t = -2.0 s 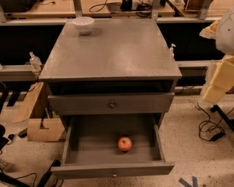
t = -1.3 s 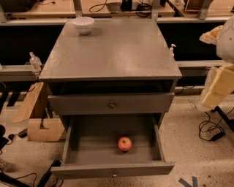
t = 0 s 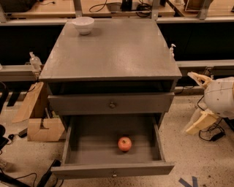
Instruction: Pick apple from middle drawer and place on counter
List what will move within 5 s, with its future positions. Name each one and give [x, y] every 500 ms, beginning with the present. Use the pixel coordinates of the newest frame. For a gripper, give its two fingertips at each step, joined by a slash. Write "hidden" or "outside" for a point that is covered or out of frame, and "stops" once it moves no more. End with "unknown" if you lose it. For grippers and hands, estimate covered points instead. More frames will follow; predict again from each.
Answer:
red apple: [125, 144] [125, 144] [125, 144] [125, 144] [125, 144] [125, 144] [125, 144] [125, 144] [125, 144] [123, 145] [126, 137]
robot gripper with yellow fingers: [188, 74]/[184, 132] [172, 98]/[167, 151] [157, 118]/[152, 166] [148, 124]/[143, 168] [147, 124]/[142, 167] [141, 124]/[136, 161] [135, 124]/[128, 156] [132, 126]/[124, 154] [128, 129]/[121, 153] [122, 135]/[118, 152] [123, 129]/[120, 144]

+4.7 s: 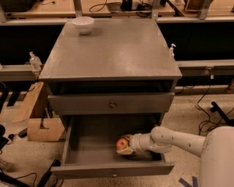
red apple: [123, 145] [128, 133] [132, 121] [138, 110] [143, 99] [147, 93] [146, 97] [146, 96] [149, 82] [155, 59] [152, 51]
robot gripper with yellow fingers: [120, 137]/[117, 152] [125, 125]/[122, 140] [129, 113]/[127, 129] [134, 102]/[132, 118] [140, 91]/[139, 108] [143, 85]/[142, 102] [141, 88]/[141, 105] [141, 88]/[141, 106] [144, 73]/[143, 90] [150, 51]/[147, 66] [148, 44]/[145, 57]

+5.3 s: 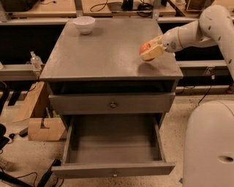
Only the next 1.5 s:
red apple: [148, 51] [142, 51] [140, 50] [140, 50]
robot gripper with yellow fingers: [144, 44]/[141, 57] [139, 44]/[136, 57] [137, 45]/[134, 57] [137, 45]/[133, 57]

